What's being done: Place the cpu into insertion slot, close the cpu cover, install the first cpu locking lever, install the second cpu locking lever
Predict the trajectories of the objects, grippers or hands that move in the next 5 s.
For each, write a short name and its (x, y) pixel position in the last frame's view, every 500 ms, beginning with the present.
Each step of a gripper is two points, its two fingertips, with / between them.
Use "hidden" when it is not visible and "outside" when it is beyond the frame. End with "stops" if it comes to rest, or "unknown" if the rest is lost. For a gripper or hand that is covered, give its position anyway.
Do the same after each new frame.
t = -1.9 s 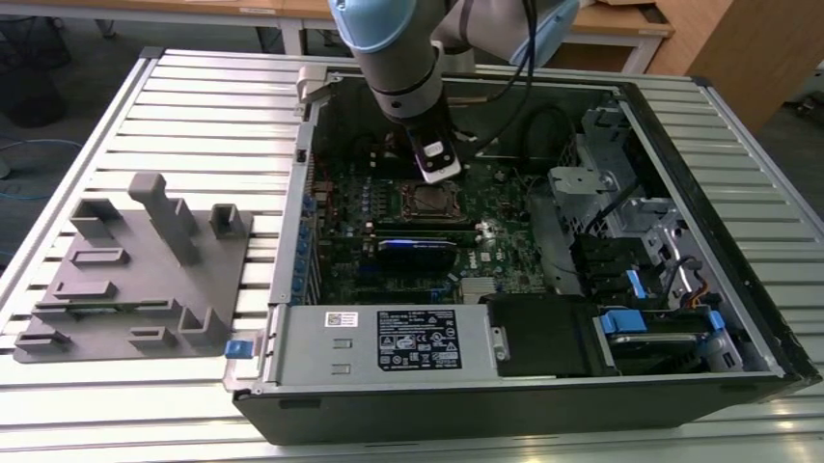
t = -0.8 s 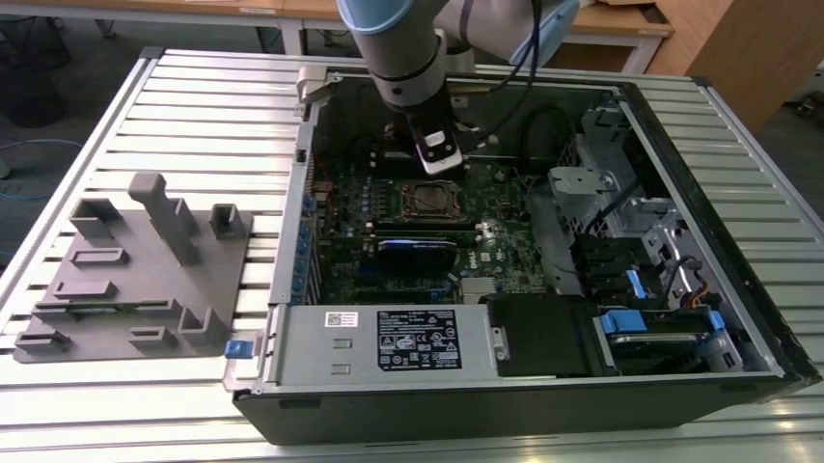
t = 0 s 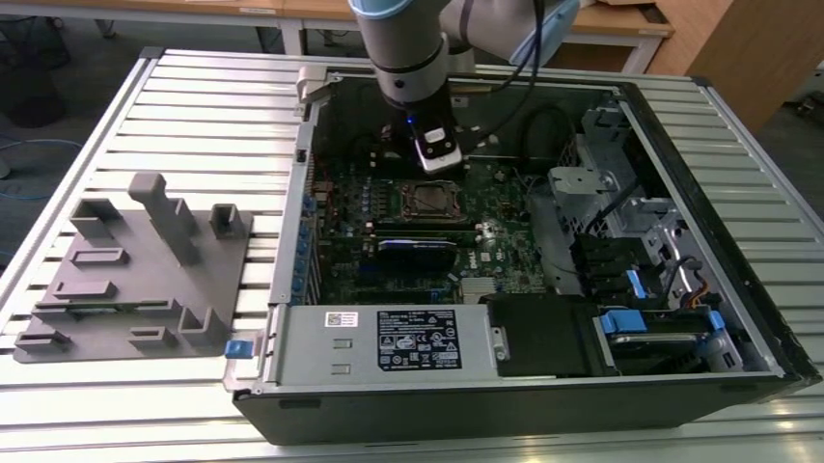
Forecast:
gripper: (436, 185)/(435, 185) (434, 192)/(433, 192) (431, 199)/(431, 199) (433, 201)/(432, 201) (434, 201)/(433, 201) (434, 201)/(433, 201) (435, 196)/(434, 196) (435, 194)/(435, 194) (435, 194)/(434, 194) (430, 195)/(430, 195) (424, 196)/(424, 196)

